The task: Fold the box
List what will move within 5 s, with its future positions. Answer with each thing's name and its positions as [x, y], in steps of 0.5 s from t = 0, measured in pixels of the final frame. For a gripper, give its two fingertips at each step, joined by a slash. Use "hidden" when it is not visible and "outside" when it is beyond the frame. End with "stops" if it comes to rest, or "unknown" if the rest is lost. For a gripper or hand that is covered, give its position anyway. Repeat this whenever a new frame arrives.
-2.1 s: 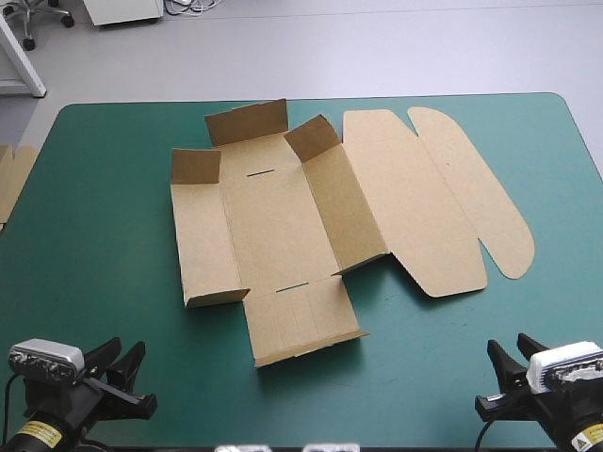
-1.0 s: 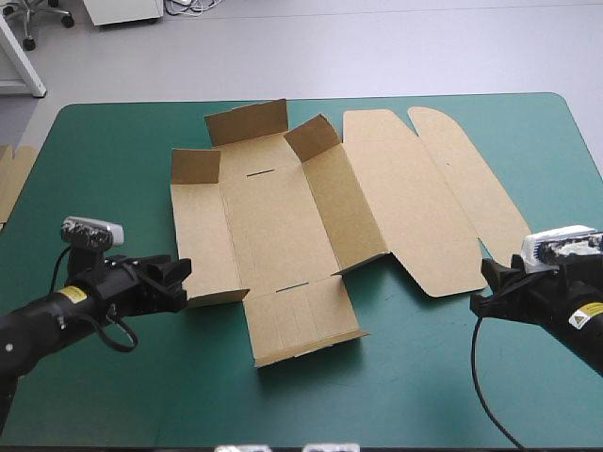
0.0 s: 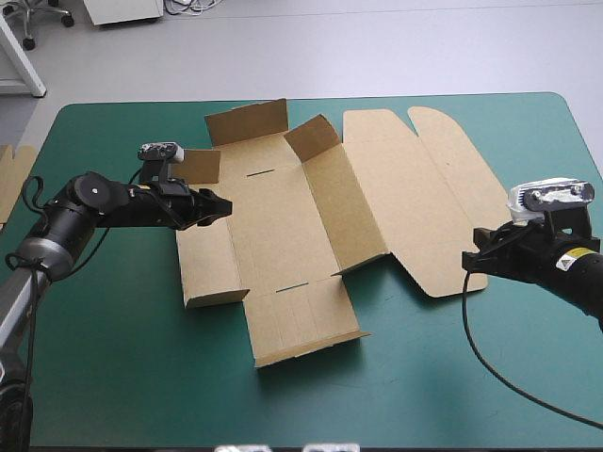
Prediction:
brown cardboard box: [345, 224] [345, 224] [345, 224] [345, 224] [345, 224] [345, 224] [346, 224] [348, 226] [348, 239] [337, 271] [315, 283]
left gripper: [227, 202]/[231, 209] [197, 231]/[202, 236] [168, 259]/[173, 262] [174, 269]/[171, 273] [199, 268]/[188, 272] [214, 263]/[207, 268] [221, 262]/[216, 267] [219, 256]/[214, 260] [212, 248]/[208, 252] [196, 237]/[193, 238] [188, 218]/[186, 215]
right gripper: [476, 231]/[485, 232] [475, 234]/[484, 235] [475, 238]/[483, 238] [475, 241]/[482, 241] stops

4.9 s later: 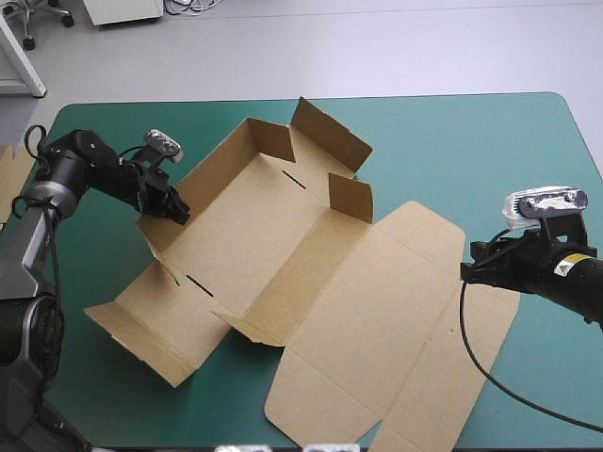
brown cardboard box: [317, 282] [298, 284] [281, 279] [292, 289] [295, 298] [296, 303] [295, 303] [294, 301] stops
left gripper: [186, 219]/[184, 217] [207, 203]/[205, 197] [213, 184]/[212, 178] [230, 212]/[228, 206] [241, 251]/[239, 244] [247, 279]/[245, 271] [244, 282]/[243, 274] [245, 276]/[244, 270] [247, 272]/[246, 265] stops
right gripper: [473, 245]/[480, 245] [472, 246]/[478, 246] [469, 247]/[475, 247] [480, 234]/[486, 234] [488, 202]/[494, 202] [466, 133]/[472, 133] [431, 120]/[435, 123] [412, 127]/[415, 132] [404, 136]/[407, 141] [398, 144]/[401, 149] [395, 149]/[397, 154]

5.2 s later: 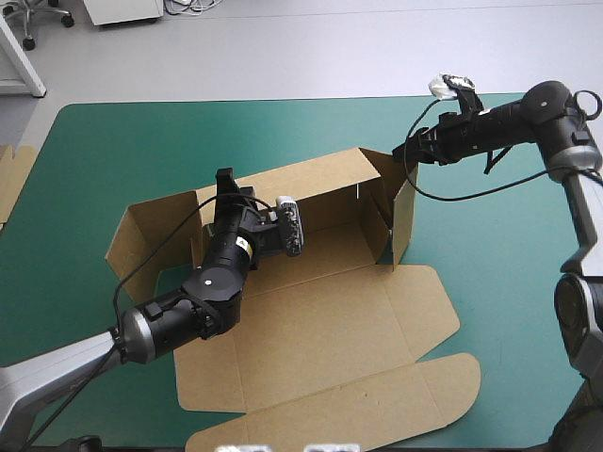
right gripper: [393, 152]/[396, 156] [420, 125]/[424, 130] [446, 102]/[449, 106] [426, 121]/[430, 126] [407, 141]/[410, 146] [404, 170]/[406, 175] [394, 205]/[396, 210] [396, 215]/[397, 221] [393, 219]/[396, 225] [388, 223]/[392, 229] [383, 227]/[386, 233]

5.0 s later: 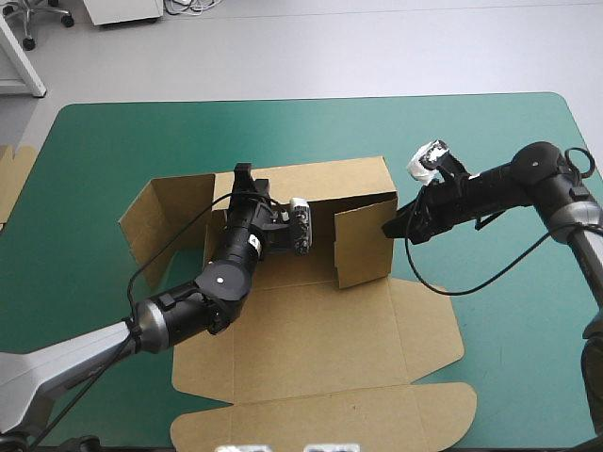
brown cardboard box: [298, 305] [306, 300] [307, 297] [308, 296] [310, 296] [305, 291] [301, 287] [311, 287] [318, 289] [321, 295] [322, 295]
left gripper: [256, 260]/[255, 254] [256, 260]/[255, 254] [256, 260]/[255, 254] [256, 260]/[255, 254] [258, 257]/[258, 251] [258, 215]/[269, 206] [257, 176]/[280, 163] [259, 161]/[299, 156] [204, 127]/[246, 133] [93, 81]/[120, 101] [44, 122]/[59, 129]
right gripper: [383, 227]/[386, 234] [383, 206]/[386, 212] [380, 195]/[384, 202] [366, 200]/[370, 206] [379, 201]/[391, 205] [378, 196]/[390, 199] [378, 191]/[388, 194] [382, 189]/[391, 193] [385, 190]/[394, 194] stops

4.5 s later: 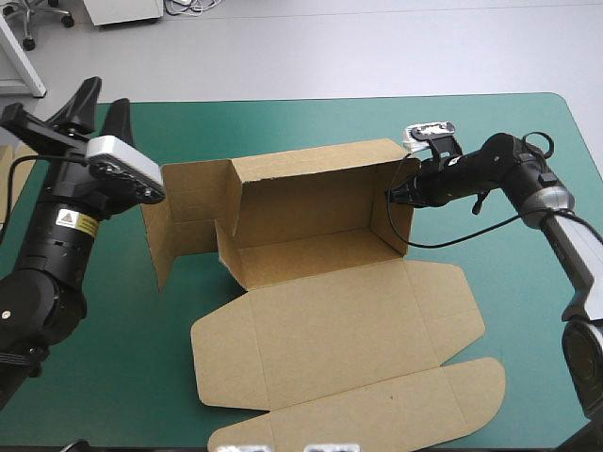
brown cardboard box: [321, 295] [322, 295] [322, 296] [332, 298] [345, 288] [348, 280] [352, 285] [352, 282] [349, 273] stops
left gripper: [95, 79]/[123, 100] [46, 120]/[62, 127] [2, 161]/[6, 156] [32, 198]/[41, 197] [39, 210]/[48, 210] [41, 212]/[50, 212] stops
right gripper: [387, 194]/[397, 197] [387, 194]/[397, 197] [387, 194]/[397, 197] [398, 192]/[407, 196] [412, 177]/[421, 181] [415, 169]/[424, 172] [413, 177]/[421, 179] [407, 167]/[419, 172] [422, 140]/[439, 138] [429, 140]/[447, 136] [412, 164]/[430, 166]

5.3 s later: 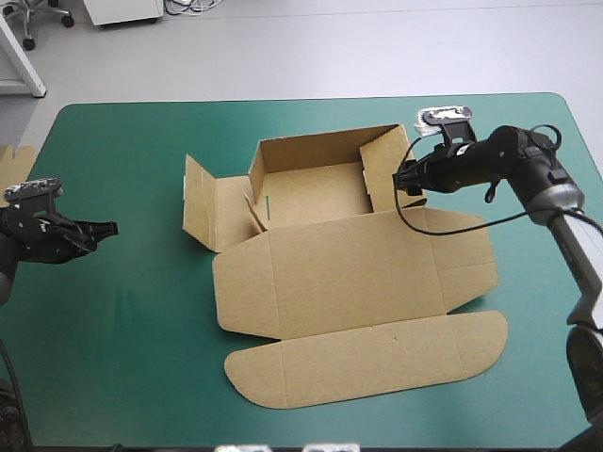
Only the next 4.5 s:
brown cardboard box: [347, 268] [347, 268] [350, 269] [355, 265] [358, 249] [360, 234] [382, 232] [394, 228] [395, 228] [383, 227]
left gripper: [45, 215]/[54, 215] [45, 215]/[54, 215] [46, 215]/[54, 215] [62, 214]/[70, 215] [100, 211]/[104, 214] [139, 209]/[140, 213] [236, 180]/[237, 184] [248, 145]/[249, 150] [257, 139]/[258, 144] [238, 125]/[239, 133]
right gripper: [401, 179]/[419, 185] [396, 177]/[417, 181] [398, 176]/[413, 178] [411, 166]/[420, 167] [434, 142]/[444, 142] [456, 118]/[467, 118] [453, 116]/[464, 116] stops

